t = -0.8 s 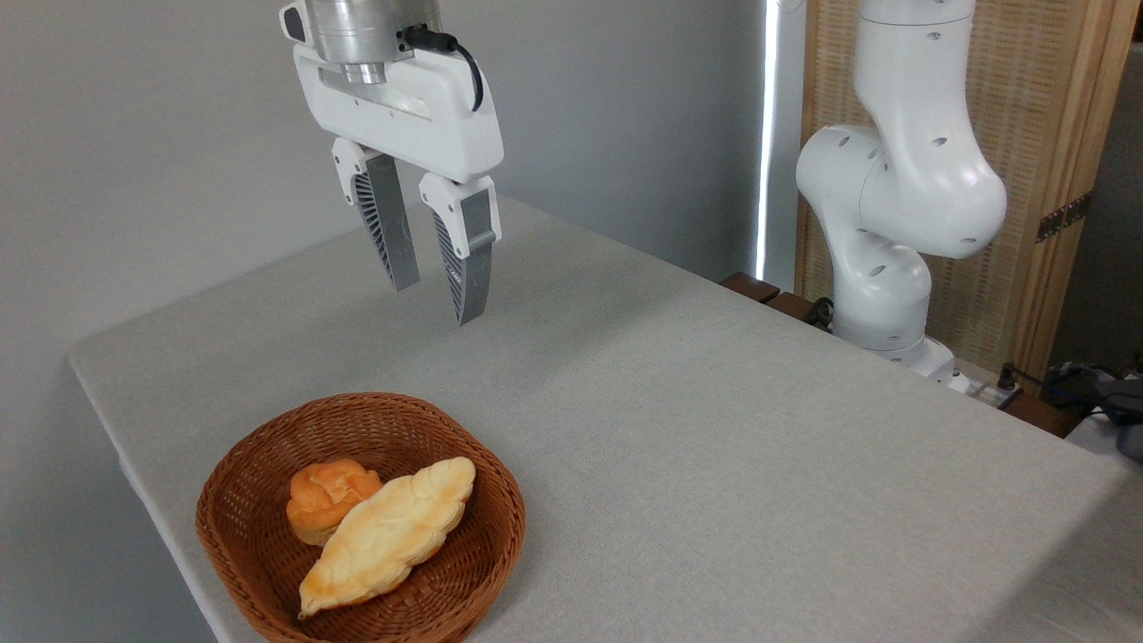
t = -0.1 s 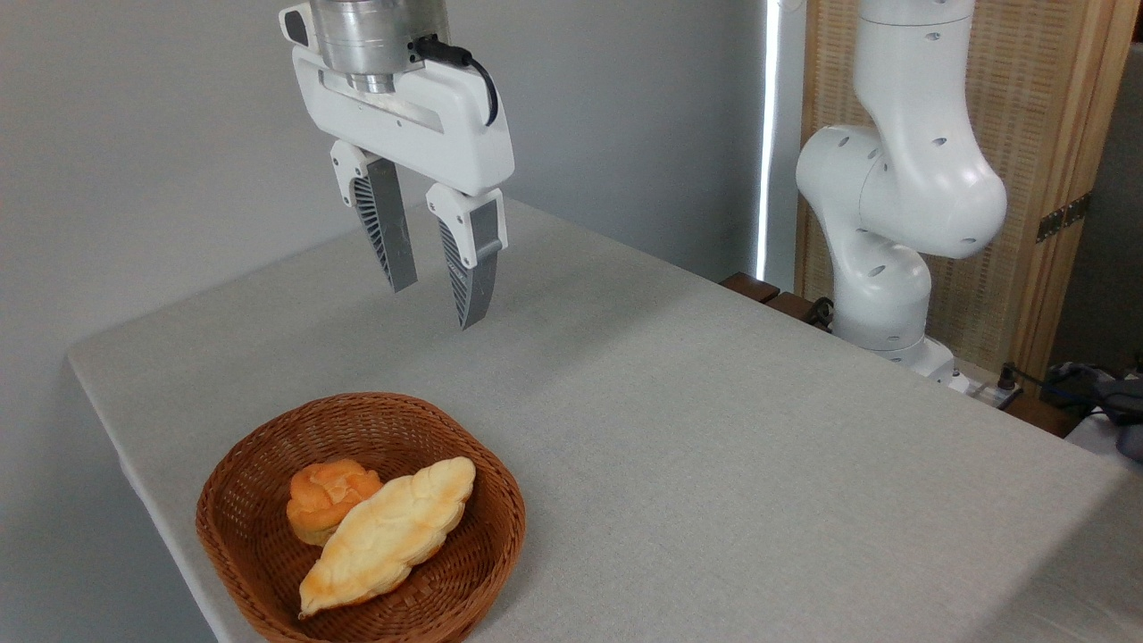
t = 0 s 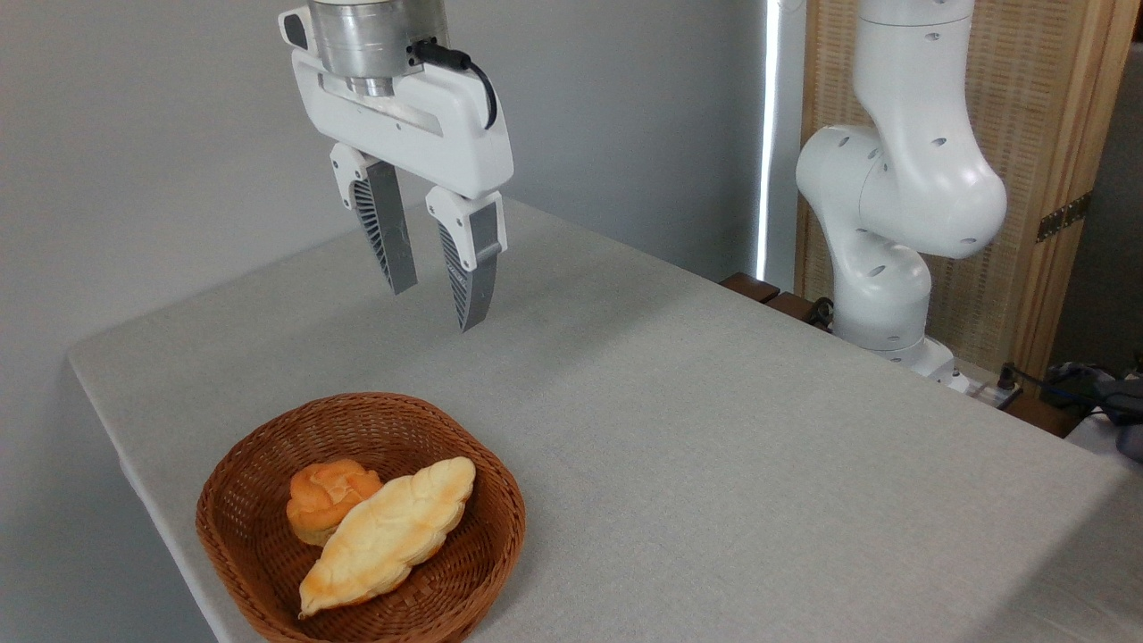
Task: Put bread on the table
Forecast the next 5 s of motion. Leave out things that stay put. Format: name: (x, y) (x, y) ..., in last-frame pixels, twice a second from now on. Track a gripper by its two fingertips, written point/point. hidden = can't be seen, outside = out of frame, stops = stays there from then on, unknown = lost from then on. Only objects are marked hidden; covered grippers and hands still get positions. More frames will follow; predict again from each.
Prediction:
long pale braided bread: (388, 534) (388, 534) (388, 534) (388, 534) (384, 547) (380, 556) (379, 561) (372, 555) (398, 442) (481, 349) (501, 344)
white robot gripper with gray fingers: (404, 289)/(471, 327) (382, 305)/(448, 345) (366, 375)/(423, 425) (386, 452)/(438, 502) (395, 488)/(444, 536) (388, 512)/(436, 561) (387, 524)/(420, 558) (382, 519)/(406, 541) (402, 405)/(429, 428) (483, 317)/(507, 340) (506, 318)/(525, 341)

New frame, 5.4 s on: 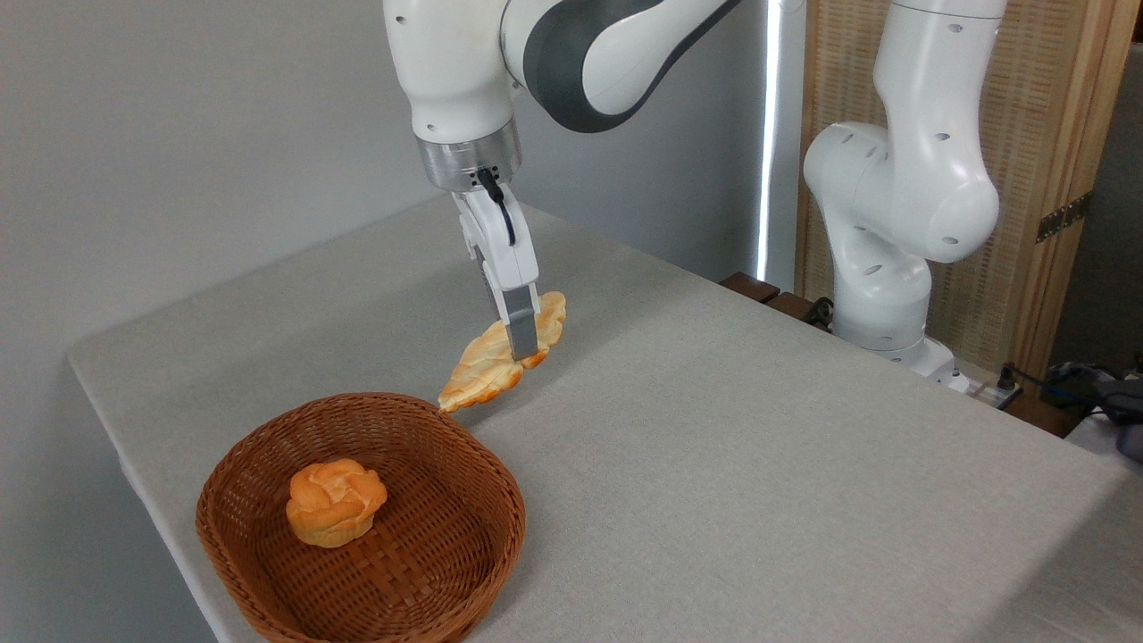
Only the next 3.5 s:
long pale braided bread: (502, 355) (519, 382) (529, 400) stops
white robot gripper with gray fingers: (511, 334)/(525, 357) (505, 324)/(528, 363) (477, 301)/(509, 348) (423, 287)/(468, 334) (404, 289)/(458, 331) stops

